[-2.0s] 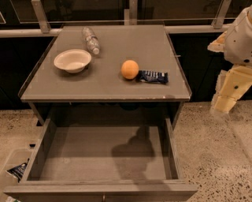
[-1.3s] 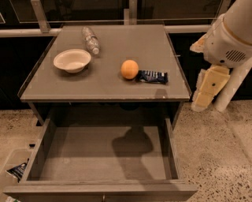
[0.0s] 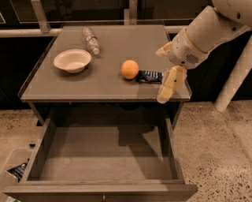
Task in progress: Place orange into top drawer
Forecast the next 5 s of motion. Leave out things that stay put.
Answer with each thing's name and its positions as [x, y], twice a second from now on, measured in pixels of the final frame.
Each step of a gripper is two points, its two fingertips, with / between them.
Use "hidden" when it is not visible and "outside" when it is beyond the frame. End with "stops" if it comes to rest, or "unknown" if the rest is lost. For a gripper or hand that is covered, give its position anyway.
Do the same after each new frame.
robot gripper: [161, 101]/[157, 53] [150, 88]/[148, 45] [143, 82]/[141, 41] [138, 79]/[136, 39] [133, 76]/[130, 37] [127, 83]/[124, 47] [125, 86]/[122, 51] [124, 85]/[121, 53] [121, 81]/[119, 59] [119, 77]/[118, 64] [119, 77]/[118, 64]

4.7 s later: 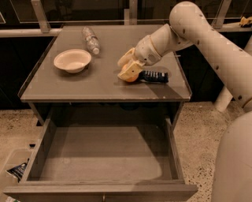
orange: [130, 73] [130, 73] [129, 70] [131, 74] [135, 85] [139, 99] [143, 114] [144, 131] [145, 136] [144, 144] [136, 162]
robot gripper: [119, 77]/[118, 64] [119, 77]/[118, 64] [118, 74]/[117, 62] [118, 76]/[117, 64] [120, 87]/[120, 74] [124, 101]/[125, 87] [127, 115]/[129, 101] [128, 133]/[130, 118] [129, 138]/[131, 124] [130, 146]/[131, 131] [124, 164]/[124, 149]

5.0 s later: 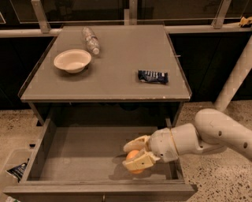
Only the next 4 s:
orange: [136, 162] [136, 163] [135, 159] [135, 155] [134, 158] [133, 160] stops
robot gripper: [124, 164]/[124, 149] [124, 165]/[124, 151] [124, 161]/[125, 147] [123, 157]/[125, 143] [123, 161]/[124, 146] [122, 164]/[123, 149] [122, 165]/[122, 150] [122, 166]/[123, 149] [121, 167]/[123, 148]

